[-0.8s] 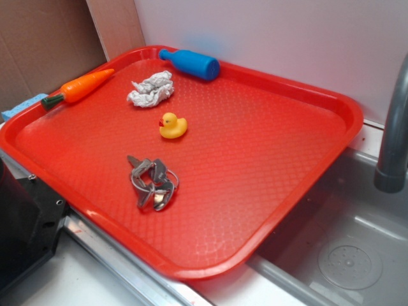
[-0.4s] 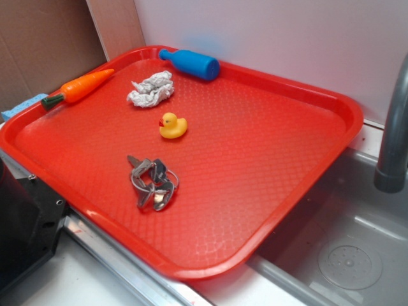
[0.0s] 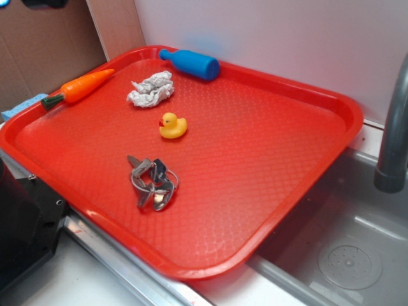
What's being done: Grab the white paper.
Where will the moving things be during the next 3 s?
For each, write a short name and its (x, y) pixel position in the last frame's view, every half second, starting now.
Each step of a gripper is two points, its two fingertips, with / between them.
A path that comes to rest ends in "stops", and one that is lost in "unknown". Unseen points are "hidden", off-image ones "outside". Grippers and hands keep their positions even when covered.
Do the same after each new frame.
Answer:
crumpled white paper: (151, 90) (151, 90) (151, 90) (151, 90) (145, 85) (138, 78) (133, 75)
robot's right gripper: (3, 5)/(50, 5) (49, 41)/(102, 24) (95, 64)/(141, 49) (125, 84)/(166, 70) (133, 92)/(167, 82) (146, 92)/(161, 88) (130, 60)/(143, 59)

